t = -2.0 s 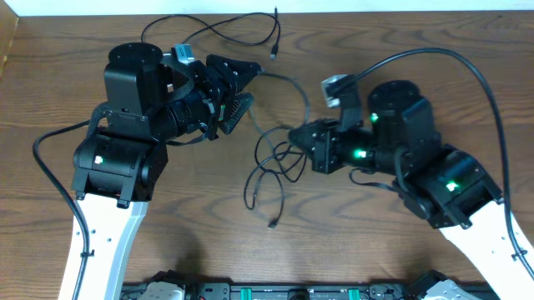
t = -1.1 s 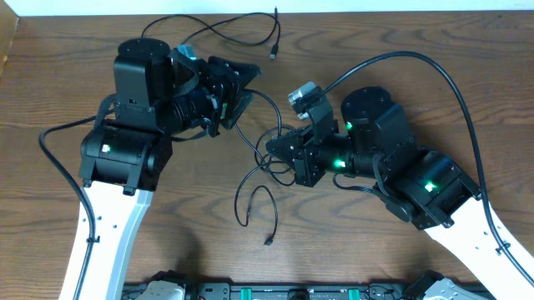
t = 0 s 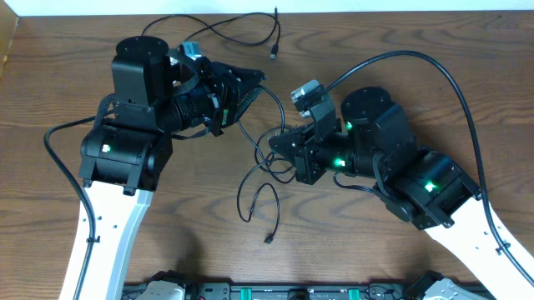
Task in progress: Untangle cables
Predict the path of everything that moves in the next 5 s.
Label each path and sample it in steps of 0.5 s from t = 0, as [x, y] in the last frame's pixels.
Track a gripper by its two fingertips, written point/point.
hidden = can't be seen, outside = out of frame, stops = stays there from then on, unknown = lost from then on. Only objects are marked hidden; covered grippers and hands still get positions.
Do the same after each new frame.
long black USB cable: [264, 161] [262, 158] [255, 152] [266, 112] [234, 122] [209, 137] [195, 142] [183, 144] stops
robot's left gripper: [260, 84]/[262, 75] [257, 78]/[257, 76] [240, 70]/[240, 68] [250, 24]/[251, 23] [196, 28]/[198, 27] [127, 65]/[128, 63] [81, 109]/[83, 107] [77, 120]/[97, 90] [160, 113]/[186, 91] [201, 116]/[236, 113] [213, 116]/[239, 119]
robot's right gripper: [271, 142]/[271, 142] [270, 144]/[272, 143] [285, 157]/[325, 146] [313, 146]/[355, 146] stops

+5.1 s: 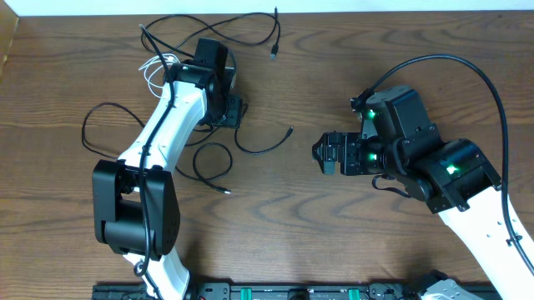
long black USB cable: [182, 144] [182, 142] [185, 143] [185, 144] [181, 146] [179, 148] [178, 147] [174, 144] stops
robot's left gripper: [214, 117]/[236, 120] [223, 121]/[225, 121] [209, 106]/[211, 106] [194, 127]/[196, 127] [182, 126]/[198, 126] [198, 123]/[224, 121] [199, 118]/[220, 116] [181, 108]/[187, 106] [182, 112]/[194, 107] [187, 127]/[219, 118] [207, 179]/[236, 170]

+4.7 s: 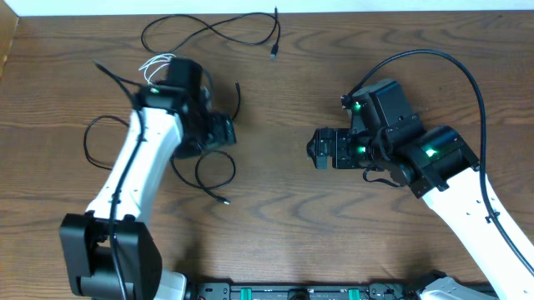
robot's left gripper: [201, 149]/[233, 140] [212, 175]/[241, 169] [214, 179]/[237, 175] [215, 185]/[234, 183] [221, 186]/[241, 186] [225, 185]/[239, 184] [228, 163]/[230, 163] [221, 155]/[240, 152] [218, 140]/[250, 136] [197, 159]/[236, 158] [196, 161]/[236, 159]
robot's right gripper: [309, 148]/[351, 148] [307, 147]/[348, 147] [307, 148]/[348, 148] [306, 147]/[348, 147] [306, 147]/[348, 147] [306, 147]/[348, 147] [307, 147]/[348, 147] [307, 148]/[349, 148] [307, 148]/[348, 148] [334, 175]/[380, 174] [359, 207]/[408, 207]

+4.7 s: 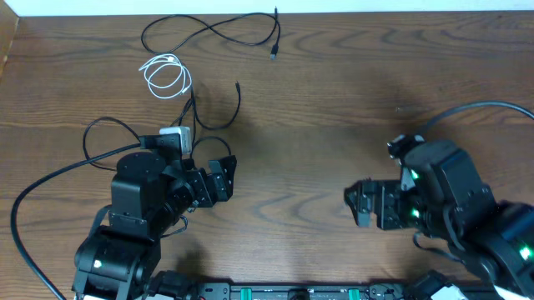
robot's right gripper: [346, 193]/[393, 191] [359, 207]/[408, 207] [368, 190]/[419, 189] [404, 165]/[454, 168] [407, 165]/[455, 167] [407, 163]/[450, 167] [411, 165]/[453, 172] [409, 166]/[455, 171] [407, 168]/[455, 169] [405, 168]/[454, 169] [400, 169]/[449, 168]

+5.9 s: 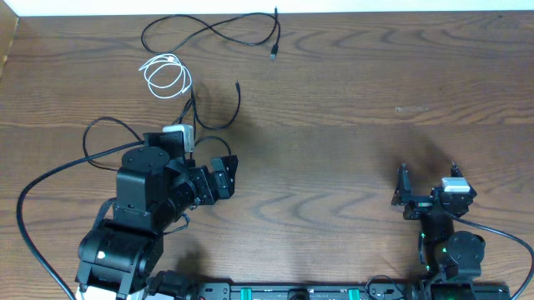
robot's left gripper: [196, 161]/[236, 159] [196, 161]/[236, 159] [196, 161]/[236, 159] [195, 167]/[235, 165] [185, 189]/[225, 186] [173, 196]/[217, 202] [164, 181]/[208, 186] [166, 172]/[210, 177] [161, 169]/[205, 171] stops

